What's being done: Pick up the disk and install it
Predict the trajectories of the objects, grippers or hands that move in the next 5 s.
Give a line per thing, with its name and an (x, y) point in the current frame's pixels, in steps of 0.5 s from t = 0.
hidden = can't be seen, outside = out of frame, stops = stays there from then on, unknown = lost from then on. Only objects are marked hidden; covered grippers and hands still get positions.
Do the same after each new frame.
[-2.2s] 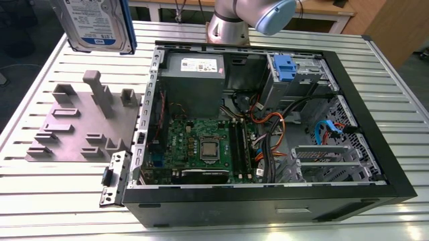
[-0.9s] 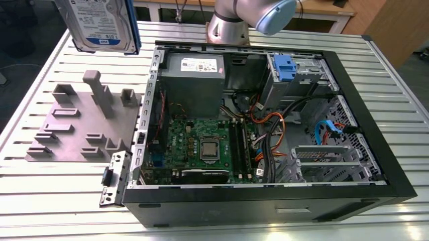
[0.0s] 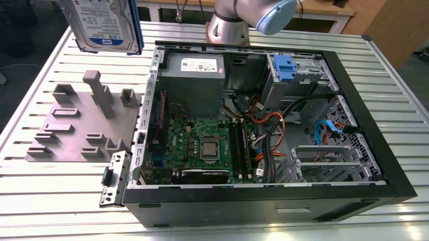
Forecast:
hard drive in blue caddy: (102, 18) (103, 18) (105, 19) (106, 19) (108, 19) (109, 19) (110, 19) (111, 19) (113, 19) stops

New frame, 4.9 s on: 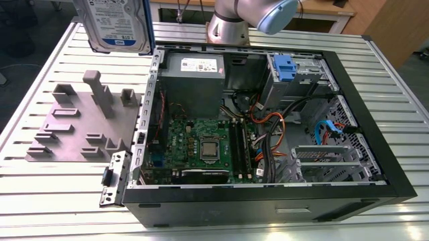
hard drive in blue caddy: (115, 19) (115, 19) (115, 19) (117, 19) (118, 19) (119, 19) (121, 19) (122, 19) (123, 19) (125, 19) (127, 19)

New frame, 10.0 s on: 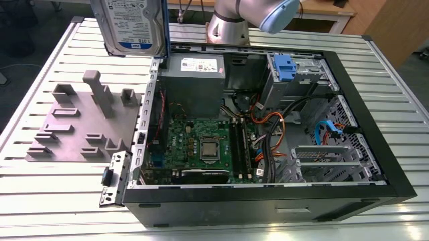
hard drive in blue caddy: (131, 21) (131, 21) (132, 21) (133, 21) (135, 21) (136, 21) (137, 21) (138, 21) stops

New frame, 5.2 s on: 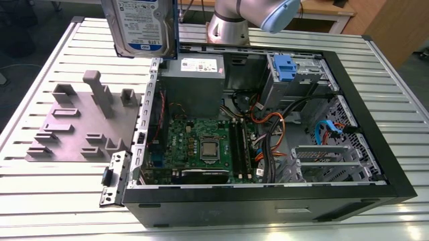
hard drive in blue caddy: (142, 21) (144, 21) (145, 21) (147, 21) (148, 21) (150, 21) (154, 21) (157, 21) (161, 22) (164, 22) (165, 22)

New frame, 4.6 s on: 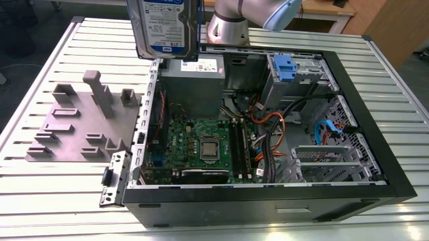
hard drive in blue caddy: (165, 22) (165, 22) (166, 22) (168, 23) (170, 23) (172, 23) (174, 23) (176, 23) stops

